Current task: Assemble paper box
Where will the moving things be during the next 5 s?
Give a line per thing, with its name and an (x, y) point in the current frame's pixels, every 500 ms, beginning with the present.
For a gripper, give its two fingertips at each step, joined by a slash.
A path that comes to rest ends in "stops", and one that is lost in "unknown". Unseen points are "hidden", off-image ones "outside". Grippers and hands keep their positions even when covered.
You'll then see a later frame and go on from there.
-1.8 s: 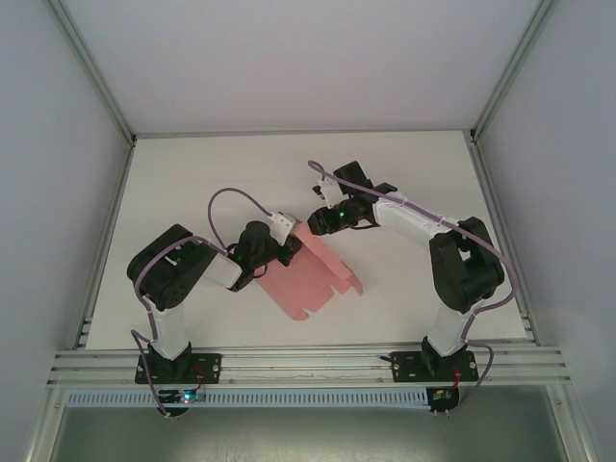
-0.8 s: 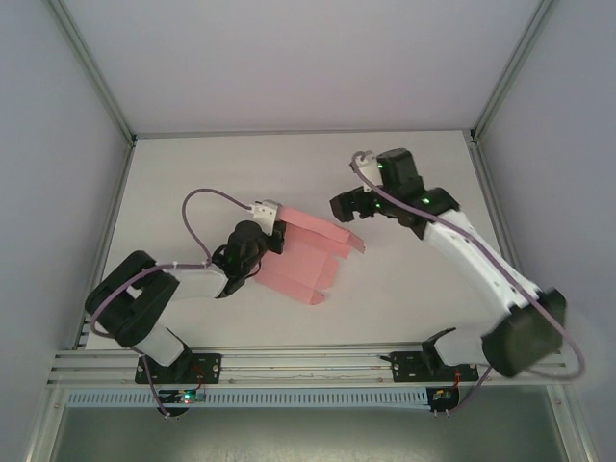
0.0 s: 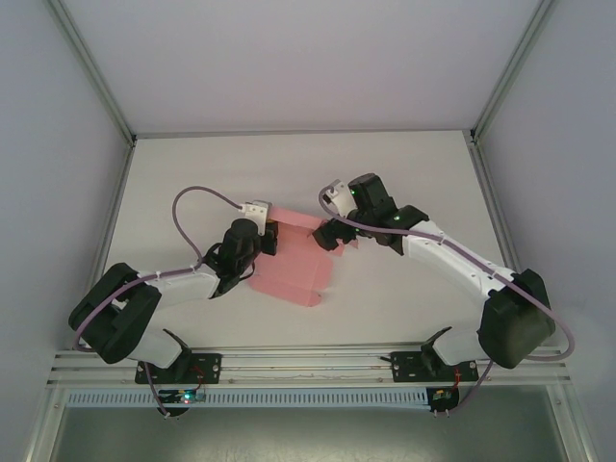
pink paper box: (299, 253) (297, 234) (295, 231) (294, 237) (293, 243) (292, 248) (287, 250) (287, 250) (290, 246) (295, 241) (300, 236)
robot's left gripper: (274, 220)/(276, 220) (263, 204)/(265, 204) (259, 202)/(261, 202) (265, 208)/(267, 208) (259, 208)/(261, 208) (264, 214)/(265, 214) (265, 217)/(267, 217) stops
robot's right gripper: (317, 230)/(343, 210) (356, 212)/(392, 197) (347, 210)/(379, 199) (325, 213)/(353, 197) (345, 218)/(377, 202) (362, 208)/(385, 195) (323, 238)/(331, 218) (306, 234)/(314, 217) (318, 201)/(318, 201) (326, 189)/(326, 189) (321, 192)/(327, 190)

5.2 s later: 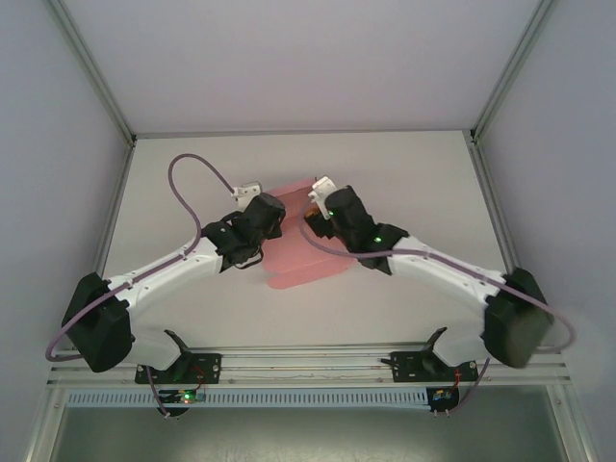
pink paper box: (302, 234) (279, 253) (269, 267) (283, 262) (288, 261) (292, 261) (292, 250) (291, 236) (289, 240) stops
robot's left gripper: (263, 215)/(265, 215) (273, 212)/(275, 213) (295, 229)/(295, 231) (314, 232)/(310, 251) (303, 173)/(321, 210) (189, 223)/(226, 219) (179, 234)/(215, 225) (183, 230)/(219, 220) (199, 228)/(235, 223) (216, 209)/(249, 216) (238, 217)/(259, 233)
robot's right gripper: (312, 210)/(337, 193) (366, 215)/(403, 200) (384, 225)/(420, 218) (395, 228)/(433, 224) (368, 229)/(400, 221) (309, 245)/(330, 225) (314, 246)/(318, 242) (329, 242)/(329, 242) (316, 256)/(331, 255) (330, 217)/(359, 203) (319, 216)/(332, 199)

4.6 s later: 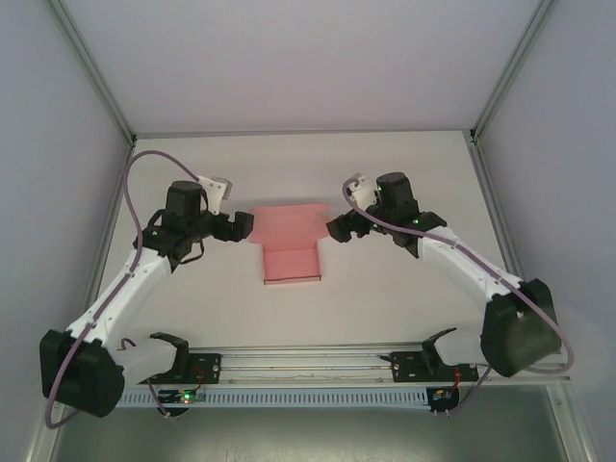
pink paper box: (290, 242) (290, 242) (290, 241) (292, 240) (292, 241) (298, 235) (299, 234) (292, 242) (286, 266) (280, 272) (281, 276)
robot's left gripper: (218, 208)/(249, 217) (240, 218)/(260, 233) (254, 219)/(259, 223) (257, 220)/(261, 224) (259, 227)/(259, 227) (265, 213)/(265, 213) (274, 213)/(275, 213) (273, 230)/(275, 230) (256, 247)/(285, 253) (223, 255)/(255, 250) (232, 274)/(262, 259)
robot's right gripper: (328, 221)/(352, 203) (318, 218)/(330, 202) (318, 218)/(320, 214) (318, 217)/(318, 217) (318, 218)/(318, 218) (319, 204)/(320, 204) (322, 214)/(323, 214) (322, 238)/(323, 238) (313, 249)/(313, 249) (309, 255)/(309, 255) (305, 268)/(308, 266)

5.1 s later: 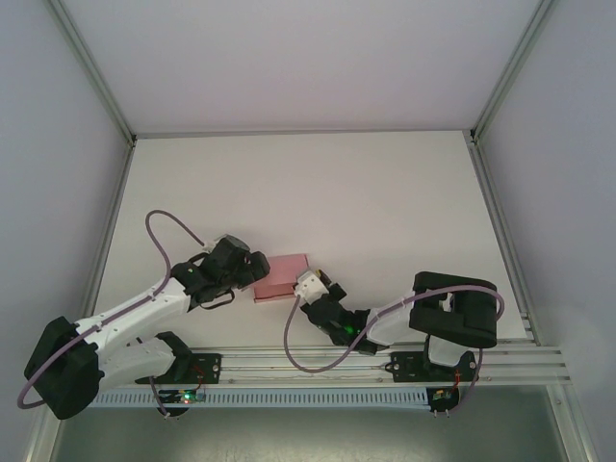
pink paper box: (281, 277) (281, 281) (290, 282) (295, 280) (292, 278) (289, 276) (289, 265) (306, 248) (315, 244) stops
robot's left gripper: (232, 278)/(262, 264) (237, 283)/(264, 271) (262, 275)/(275, 271) (271, 271)/(277, 268) (263, 271)/(266, 269) (263, 271)/(266, 269) (257, 265)/(262, 262) (257, 208)/(284, 235) (292, 236)/(300, 274) (295, 233)/(300, 261) (297, 240)/(300, 255)
robot's right gripper: (305, 277)/(312, 272) (304, 302)/(328, 272) (343, 258)/(373, 248) (319, 261)/(346, 258) (305, 269)/(327, 272) (296, 265)/(312, 271) (297, 255)/(303, 257) (326, 236)/(331, 245) (326, 231)/(329, 243) (324, 234)/(328, 247) (326, 230)/(332, 250)

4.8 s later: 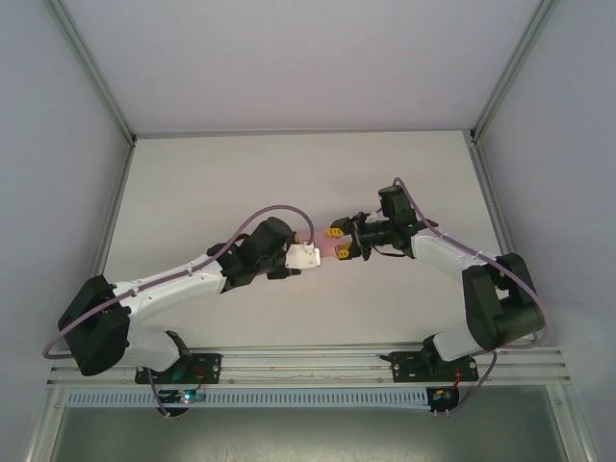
pink paper box: (316, 244) (307, 239) (304, 258) (303, 264) (304, 264) (302, 264) (300, 265) (300, 266) (302, 267) (300, 270) (297, 273)
robot's left gripper: (298, 241)/(300, 259) (290, 233)/(293, 247) (291, 256)/(291, 270) (294, 257)/(292, 271) (295, 258)/(293, 271) (294, 258)/(293, 271) (293, 259)/(293, 271) (292, 259)/(293, 271) (297, 255)/(299, 271) (296, 224)/(309, 257) (255, 241)/(276, 257)
robot's right gripper: (325, 234)/(328, 247) (351, 205)/(370, 226) (333, 239)/(350, 224) (331, 251)/(339, 244) (331, 248)/(338, 240) (330, 249)/(330, 248) (327, 247)/(327, 247) (327, 248)/(327, 248) (331, 251)/(331, 251) (330, 256)/(330, 256) (325, 256)/(325, 256)

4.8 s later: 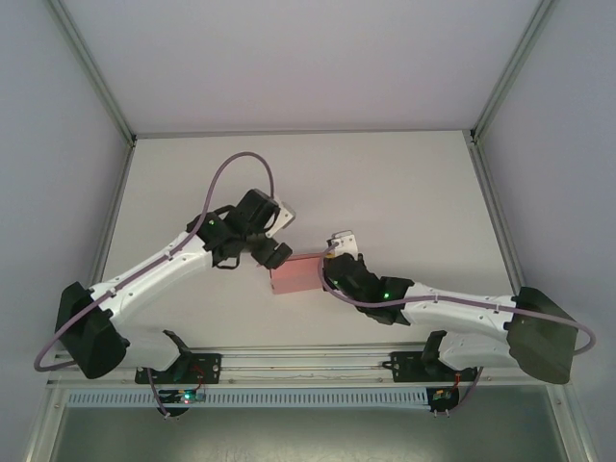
robot's left gripper: (259, 227)/(283, 250) (255, 247)/(272, 258) (248, 249)/(263, 258) (258, 261)/(262, 264) (265, 263)/(269, 265) (264, 258)/(264, 258) (265, 258)/(266, 258) (264, 257)/(264, 257) (264, 259)/(264, 259) (266, 266)/(266, 266) (270, 265)/(271, 265)

